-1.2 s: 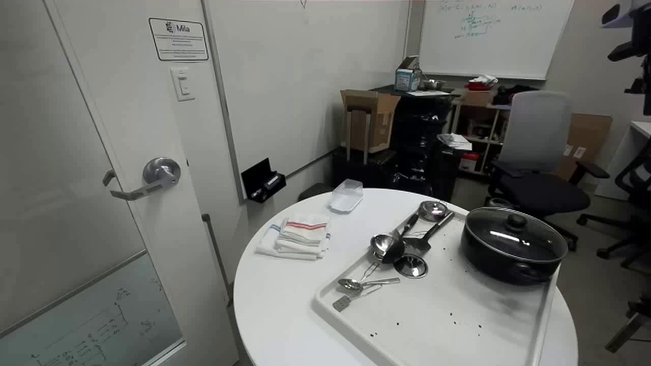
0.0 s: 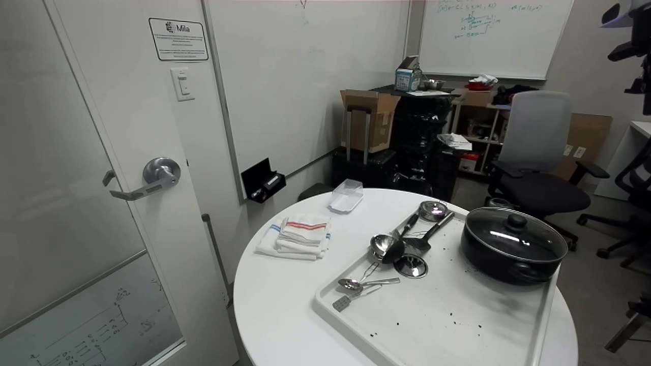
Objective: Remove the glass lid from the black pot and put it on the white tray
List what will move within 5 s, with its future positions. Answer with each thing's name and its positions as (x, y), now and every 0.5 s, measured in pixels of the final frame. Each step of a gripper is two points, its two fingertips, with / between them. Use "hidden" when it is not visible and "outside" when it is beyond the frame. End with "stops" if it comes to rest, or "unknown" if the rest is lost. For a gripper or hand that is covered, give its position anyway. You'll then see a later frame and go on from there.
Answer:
glass lid with black knob: (517, 234) (517, 234) (517, 234) (517, 234) (517, 234) (517, 234) (517, 234) (517, 233) (517, 233) (515, 230) (504, 217)
gripper: (650, 114)/outside (627, 121)/(630, 120) (572, 149)/(561, 151) (530, 174)/(508, 178) (523, 190)/(496, 194) (534, 206)/(504, 210) (537, 216)/(507, 221) (532, 217)/(505, 222) (524, 220)/(508, 222) (522, 217)/(506, 219) (513, 202)/(498, 204)

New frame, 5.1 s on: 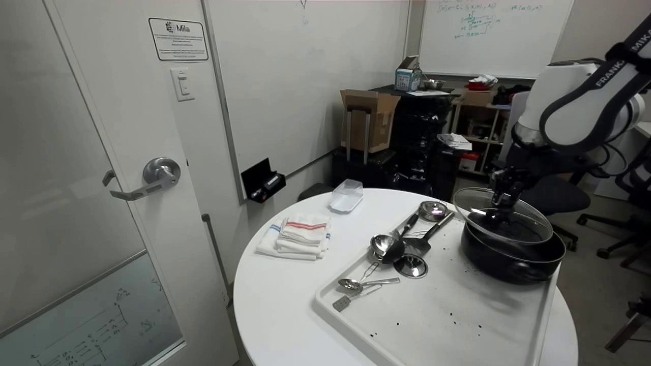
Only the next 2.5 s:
glass lid with black knob: (503, 216) (484, 226) (473, 254) (463, 288) (454, 310) (451, 319)
gripper: (511, 201)/(496, 203) (491, 207)/(478, 212) (474, 232)/(464, 241) (465, 264)/(458, 278) (455, 289)/(448, 304) (452, 295)/(446, 310)

